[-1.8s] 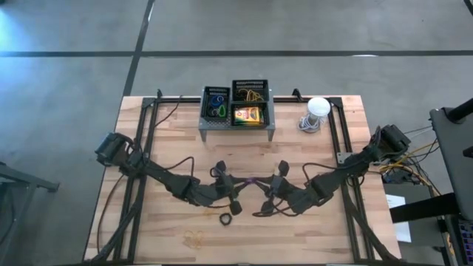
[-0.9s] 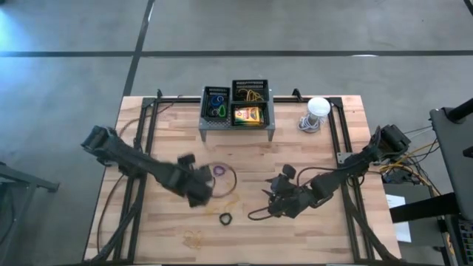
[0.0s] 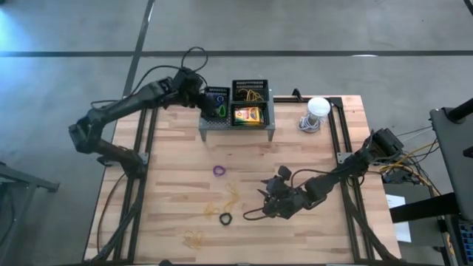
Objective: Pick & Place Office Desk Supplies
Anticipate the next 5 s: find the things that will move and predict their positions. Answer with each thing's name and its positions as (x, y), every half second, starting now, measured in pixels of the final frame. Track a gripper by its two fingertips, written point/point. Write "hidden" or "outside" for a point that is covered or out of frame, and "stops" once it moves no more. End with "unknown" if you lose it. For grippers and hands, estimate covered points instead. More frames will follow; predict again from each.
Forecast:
yellow rubber band: (211, 211) (211, 211) (211, 211) (211, 211) (211, 211) (211, 211) (212, 211) (225, 209) (256, 201) (255, 134) (255, 95)
robot's left gripper: (207, 100)/(208, 100) (207, 104)/(211, 106) (220, 103)/(225, 107) (223, 168)/(225, 177) (207, 212)/(207, 221) (210, 207)/(211, 218) (209, 209)/(210, 218) (219, 224)/(219, 225) (255, 200)/(255, 201) (256, 98)/(257, 99) (252, 92)/(253, 93)
robot's right gripper: (258, 190)/(261, 183) (258, 189)/(261, 183) (258, 189)/(261, 183) (254, 191)/(257, 185) (250, 192)/(253, 185) (250, 192)/(253, 185) (250, 192)/(253, 186) (252, 192)/(254, 187) (279, 201)/(280, 195) (288, 192)/(291, 186) (285, 190)/(287, 186)

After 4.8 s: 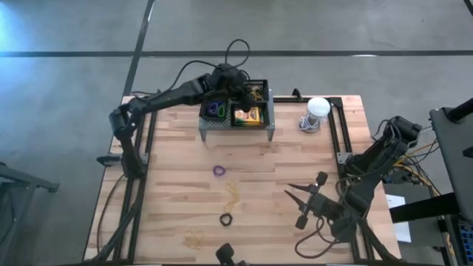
black hair tie: (225, 219) (225, 219) (225, 219) (225, 219) (225, 219) (225, 219) (225, 219) hidden (228, 197) (237, 191) (247, 185)
robot's left gripper: (249, 89)/(250, 90) (253, 93)/(254, 94) (252, 82)/(258, 88) (242, 141)/(243, 148) (220, 190)/(222, 197) (208, 191)/(211, 197) (208, 190)/(211, 195) (209, 190)/(211, 195) (216, 189)/(218, 195) (233, 181)/(234, 189) (246, 176)/(248, 188)
robot's right gripper: (285, 190)/(288, 185) (285, 190)/(287, 186) (285, 190)/(287, 186) (282, 188)/(283, 185) (260, 184)/(262, 182) (232, 211)/(232, 207) (225, 222)/(223, 215) (223, 215)/(223, 215) (237, 181)/(238, 180) (253, 176)/(253, 175) (253, 177)/(254, 176)

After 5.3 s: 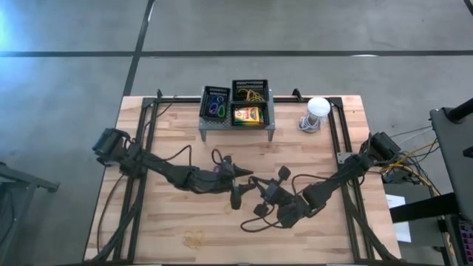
black hair tie: (252, 181) (247, 181) (242, 180) hidden hidden hidden hidden (215, 108) stops
robot's left gripper: (253, 173)/(257, 185) (253, 179)/(254, 180) (247, 179)/(247, 180) (220, 118)/(221, 119) (213, 101)/(215, 101) (217, 100)/(220, 102) (219, 90)/(225, 95) (224, 148)/(227, 157) (208, 185)/(210, 192) (205, 179)/(208, 185) (205, 179)/(208, 185)
robot's right gripper: (253, 179)/(253, 178) (252, 180)/(253, 180) (257, 191)/(259, 183) (259, 191)/(262, 182) (259, 191)/(262, 182) (259, 191)/(262, 182) (257, 191)/(260, 182) (258, 191)/(261, 182) (251, 199)/(252, 190) (231, 214)/(230, 206) (228, 214)/(227, 212)

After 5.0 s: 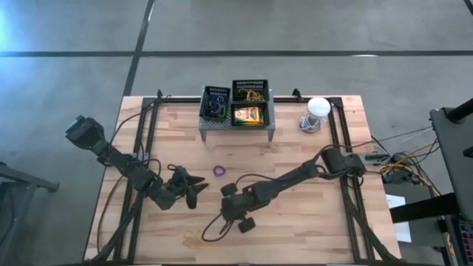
yellow rubber band: hidden hidden hidden (291, 180) (280, 168) (262, 150) (243, 131) (246, 111) (247, 95) stops
robot's right gripper: (228, 214)/(227, 212) (230, 213)/(230, 213) (239, 190)/(239, 190) (277, 176)/(277, 176) (302, 195)/(302, 195) (268, 214)/(268, 214) (241, 127)/(241, 127) (253, 73)/(253, 73) (247, 84)/(247, 84) (244, 89)/(244, 89) (258, 89)/(260, 87)

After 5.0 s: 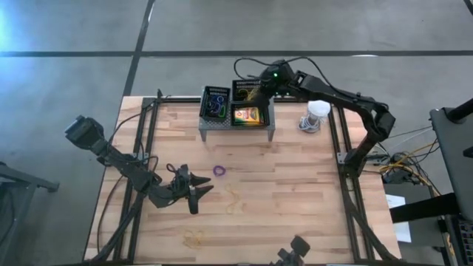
purple hair tie: (219, 171) (219, 171) (219, 171) (219, 171) (219, 171) (219, 171) (219, 171) (219, 171) hidden (225, 174) (221, 100)
robot's left gripper: (211, 180)/(214, 187) (211, 180)/(213, 187) (211, 183)/(213, 191) (224, 200)/(226, 209) (206, 198)/(210, 205) (201, 182)/(206, 188) (216, 174)/(220, 181) (221, 169)/(225, 176) (223, 181)/(224, 181) (228, 178)/(229, 180) (222, 106)/(224, 107)
robot's right gripper: (258, 89)/(260, 87) (252, 119)/(253, 115) (260, 196)/(260, 194) (257, 216)/(257, 214) (246, 228)/(246, 226) stops

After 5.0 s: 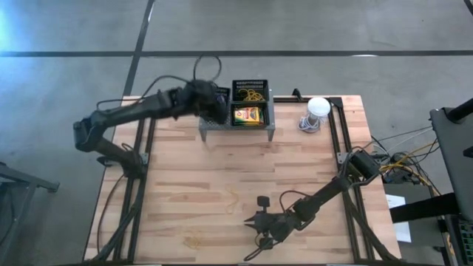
yellow rubber band: (232, 201) (232, 201) (232, 201) (232, 201) (232, 201) (232, 201) (232, 201) (233, 201) (241, 208) (245, 198) (237, 147)
robot's left gripper: (222, 106)/(224, 107) (223, 99)/(225, 100) (223, 101)/(227, 104) (221, 94)/(226, 100) (219, 166)/(222, 175) (197, 201)/(199, 210) (196, 197)/(198, 204) (197, 192)/(198, 199) (198, 192)/(200, 198) (202, 190)/(204, 196) (210, 189)/(213, 195)
robot's right gripper: (245, 225)/(245, 223) (245, 225)/(245, 223) (245, 225)/(245, 223) (245, 225)/(245, 223) (245, 225)/(245, 223) (239, 217)/(239, 215) (234, 207)/(233, 199) (235, 206)/(233, 199) (242, 205)/(242, 204) (252, 219)/(252, 219) (232, 139)/(232, 139)

